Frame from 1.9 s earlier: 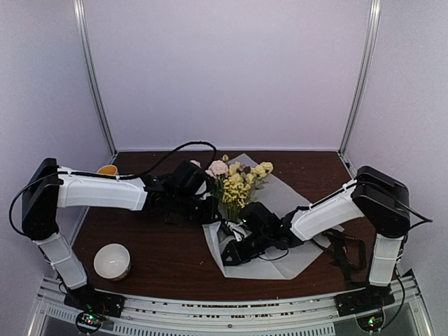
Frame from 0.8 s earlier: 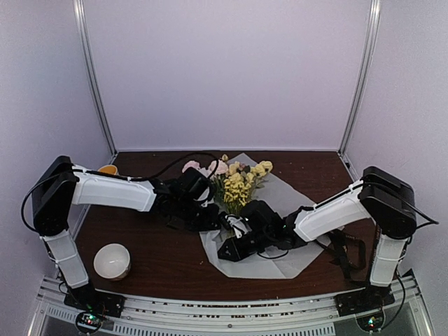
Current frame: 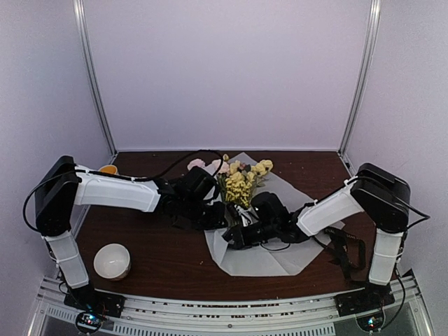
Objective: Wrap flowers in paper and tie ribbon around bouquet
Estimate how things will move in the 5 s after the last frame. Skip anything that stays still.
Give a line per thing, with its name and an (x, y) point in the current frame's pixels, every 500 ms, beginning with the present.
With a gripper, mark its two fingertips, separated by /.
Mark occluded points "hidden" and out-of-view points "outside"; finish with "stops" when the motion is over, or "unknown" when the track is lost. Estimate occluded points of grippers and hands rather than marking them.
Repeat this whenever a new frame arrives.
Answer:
robot's left gripper: (226, 225)/(227, 225) (226, 228)/(227, 228) (227, 227)/(227, 227) (217, 227)/(229, 227) (230, 228)/(238, 237) (221, 245)/(226, 258) (233, 252)/(235, 267) (244, 265)/(240, 283) (242, 266)/(237, 284) (239, 269)/(235, 285) (240, 244)/(240, 259)
robot's right gripper: (220, 244)/(222, 244) (230, 237)/(236, 236) (217, 251)/(224, 243) (228, 251)/(228, 251) (242, 256)/(242, 256) (245, 251)/(245, 251) (251, 252)/(251, 252) (247, 249)/(247, 249) (253, 243)/(253, 243) (260, 254)/(260, 254) (258, 254)/(258, 254)

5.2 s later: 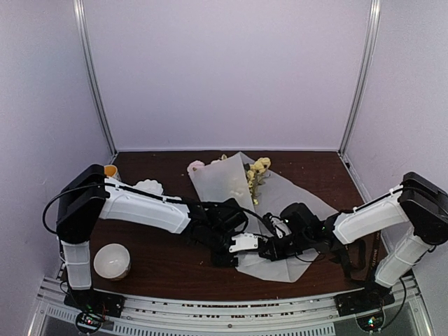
robot's left gripper: (236, 252)/(236, 266) (241, 253)/(240, 268) (243, 257)/(240, 271) (243, 260)/(240, 272) (243, 260)/(240, 273) (243, 260)/(240, 272) (243, 260)/(240, 272) (243, 260)/(240, 272) (243, 260)/(240, 271) (244, 251)/(243, 261) (259, 251)/(260, 261)
robot's right gripper: (260, 254)/(261, 254) (275, 233)/(281, 233) (301, 256)/(313, 259) (294, 247)/(323, 255) (295, 258)/(313, 272) (287, 271)/(304, 287) (290, 270)/(299, 278) (288, 257)/(288, 257) (280, 250)/(281, 250) (278, 256)/(278, 256) (283, 257)/(283, 257)

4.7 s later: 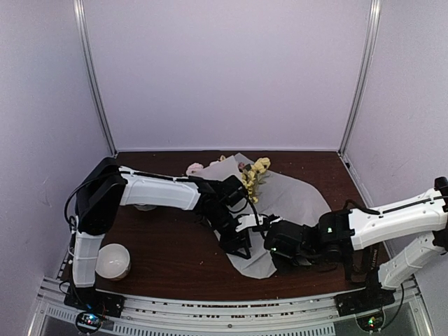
white wrapping paper: (258, 213) (258, 210) (256, 209) (246, 211) (239, 212) stops
robot's left gripper: (250, 248)/(249, 259) (260, 254)/(262, 263) (260, 252)/(262, 259) (251, 248)/(254, 255) (228, 220)/(233, 227) (227, 224)/(234, 229) (227, 196)/(235, 204) (221, 178)/(235, 191) (225, 198)/(234, 202) (214, 216)/(214, 216) (216, 215)/(216, 215)
robot's right gripper: (278, 257)/(279, 256) (282, 255)/(282, 255) (259, 266)/(259, 266) (248, 267)/(248, 267) (247, 279)/(247, 279) (237, 272)/(237, 272) (237, 281)/(237, 280) (237, 281)/(237, 280) (237, 280)/(237, 279) (238, 277)/(238, 276) (237, 278)/(241, 262)

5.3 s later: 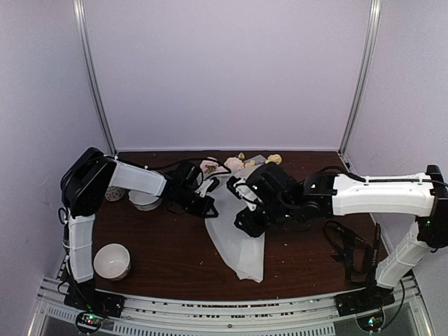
black ribbon: (353, 253) (353, 253) (353, 253) (353, 253) (353, 253) (353, 253) (353, 253) (351, 252) (348, 246) (336, 211) (325, 177)
robot's right gripper: (235, 226)/(245, 218) (241, 267)/(245, 262) (261, 255)/(269, 250) (258, 233)/(267, 234) (264, 242)/(265, 242) (307, 230)/(322, 231) (320, 238)/(334, 238) (320, 237)/(336, 238) (309, 179)/(309, 179) outside (328, 90)/(328, 90)

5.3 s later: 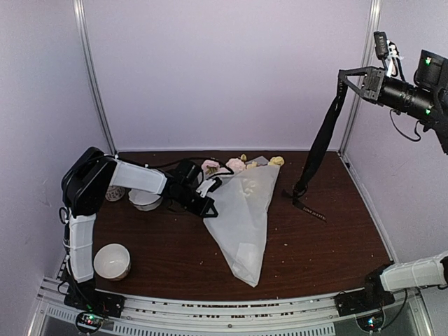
black ribbon: (317, 153) (319, 182) (306, 212) (306, 212) (305, 213) (314, 200) (355, 140) (313, 190) (281, 234) (272, 245) (270, 246)
robot's right gripper: (339, 74)/(339, 75) (313, 99)/(321, 102) (321, 191)/(338, 190) (315, 218)/(327, 216) (313, 228)/(319, 227) (315, 202)/(315, 202) (441, 3)/(441, 4) (266, 170)/(266, 170) (233, 253)/(249, 230) (250, 233)/(271, 235) (241, 235)/(252, 240)

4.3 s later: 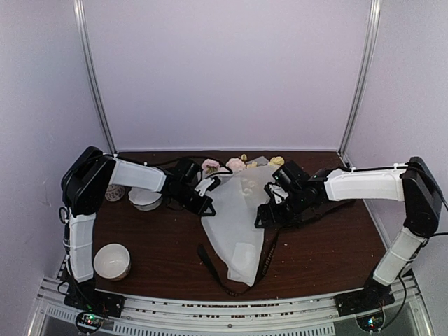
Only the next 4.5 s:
black ribbon: (273, 245) (270, 246) (270, 246) (270, 246) (270, 246) (271, 245) (274, 235) (247, 226) (234, 224) (229, 223)
robot's left gripper: (214, 214)/(214, 214) (213, 214)/(214, 214) (213, 213)/(213, 213) (198, 203)/(206, 211) (211, 266)/(205, 282) (215, 272)/(214, 276) (197, 252)/(197, 252) (162, 212)/(162, 213) (141, 174)/(141, 175) (127, 144)/(127, 145)
robot's right gripper: (255, 226)/(278, 224) (241, 234)/(257, 239) (244, 239)/(246, 240) (245, 239)/(245, 240) (244, 238)/(245, 238) (244, 238)/(245, 238) (247, 232)/(248, 233) (253, 239)/(254, 239) stops

